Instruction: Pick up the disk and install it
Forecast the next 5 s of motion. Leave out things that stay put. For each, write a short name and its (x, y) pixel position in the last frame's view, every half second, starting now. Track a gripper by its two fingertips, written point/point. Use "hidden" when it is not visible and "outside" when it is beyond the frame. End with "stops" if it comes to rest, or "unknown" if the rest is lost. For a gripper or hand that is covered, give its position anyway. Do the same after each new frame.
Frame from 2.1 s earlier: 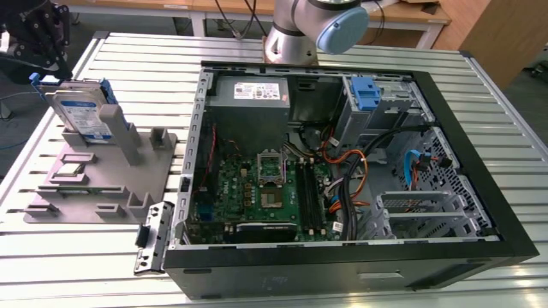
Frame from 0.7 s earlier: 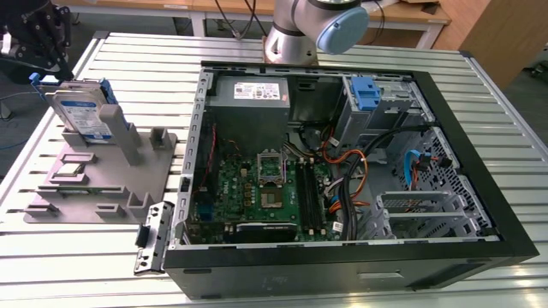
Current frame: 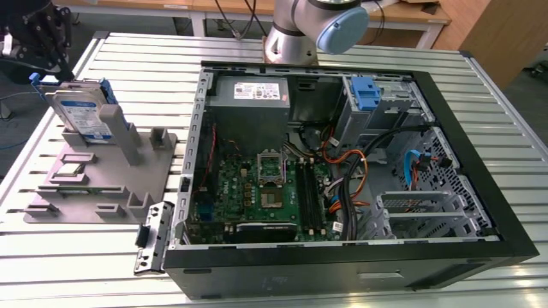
black robot gripper: (68, 81)/(70, 78) (68, 82)/(70, 78) (67, 83)/(71, 78) (64, 85)/(73, 75) (62, 87)/(75, 72) (60, 89)/(76, 69) (60, 90)/(76, 68) (61, 92)/(76, 69) (63, 95)/(77, 72) (66, 98)/(78, 75) (68, 102)/(80, 78)

